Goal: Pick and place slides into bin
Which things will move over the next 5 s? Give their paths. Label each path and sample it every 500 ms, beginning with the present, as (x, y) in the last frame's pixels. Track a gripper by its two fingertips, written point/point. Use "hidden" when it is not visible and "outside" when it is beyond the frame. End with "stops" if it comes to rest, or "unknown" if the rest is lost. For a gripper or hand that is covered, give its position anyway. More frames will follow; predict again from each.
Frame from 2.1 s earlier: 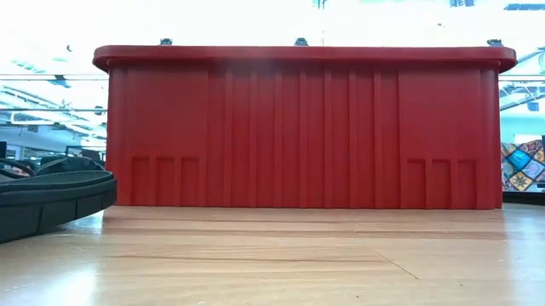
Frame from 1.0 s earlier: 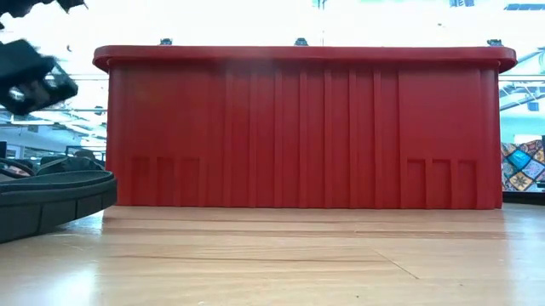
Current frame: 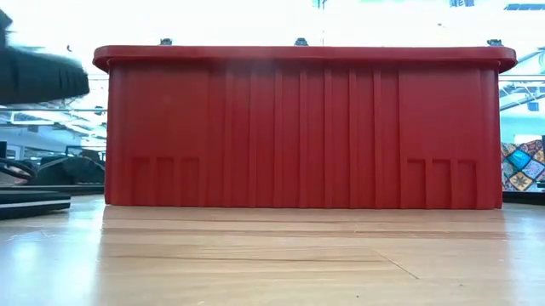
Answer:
left gripper: outside outside outside (285, 72)/(311, 68) (276, 110)/(298, 107) (273, 146)/(292, 144) (272, 154)/(291, 153) (269, 154)/(296, 152) (266, 153)/(302, 152) (264, 143)/(306, 141) (265, 126)/(307, 124)

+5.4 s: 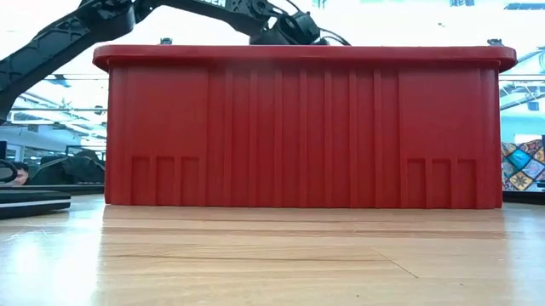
black slide with white stripe: (32, 204) (32, 204) (32, 204) (32, 204) (32, 204) (32, 204) (32, 204) (32, 204) (32, 204) (38, 197) (54, 178)
left gripper: (266, 112)/(308, 110) outside outside outside outside outside (14, 21)/(62, 12) outside outside outside outside

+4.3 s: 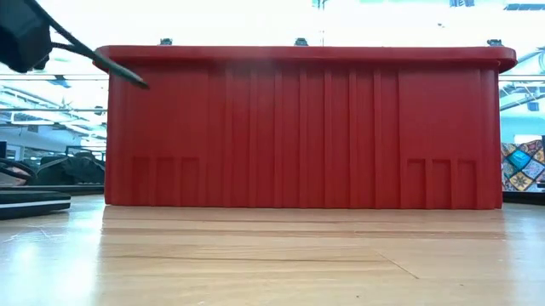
black slide with white stripe: (32, 204) (48, 186) (111, 82) hidden hidden hidden hidden hidden hidden hidden hidden
left gripper: outside outside outside outside outside outside (240, 136)/(257, 136) (241, 139)/(259, 139) (242, 142)/(260, 142) (240, 121)/(263, 120) (237, 95)/(265, 91)

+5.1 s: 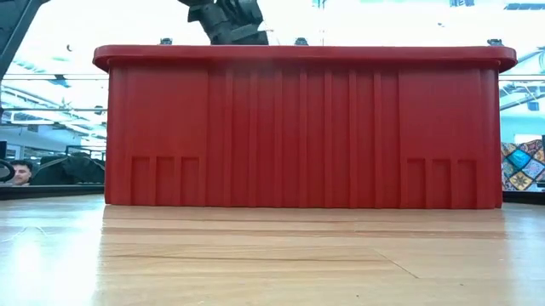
left gripper: (237, 89)/(266, 85) (232, 114)/(262, 113) (229, 138)/(259, 138) (225, 135)/(252, 134) (217, 93)/(239, 91) (211, 59)/(228, 56) outside outside outside outside outside

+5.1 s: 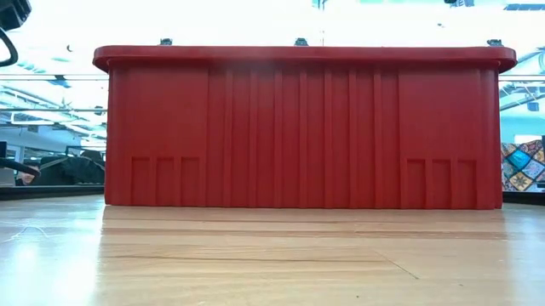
dark slide: hidden hidden hidden (9, 57) (30, 3) hidden hidden hidden hidden hidden hidden
left gripper: outside outside outside outside outside outside (233, 92)/(252, 92) (231, 119)/(250, 119) (224, 148)/(242, 148) (220, 152)/(248, 152) (223, 144)/(256, 144)

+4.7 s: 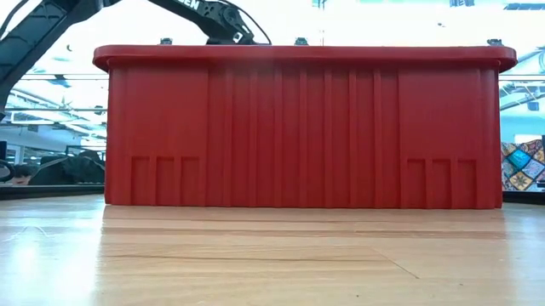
left gripper: (220, 151)/(252, 151) (226, 139)/(259, 139) (232, 126)/(266, 126) (232, 126)/(266, 126) (232, 124)/(266, 124) (225, 93)/(260, 91) outside outside outside outside (7, 10)/(75, 36)
right gripper: outside outside outside outside outside outside (447, 9)/(456, 9) (446, 18)/(454, 19) (458, 15)/(466, 15) (468, 21)/(478, 23) (476, 29)/(486, 31)

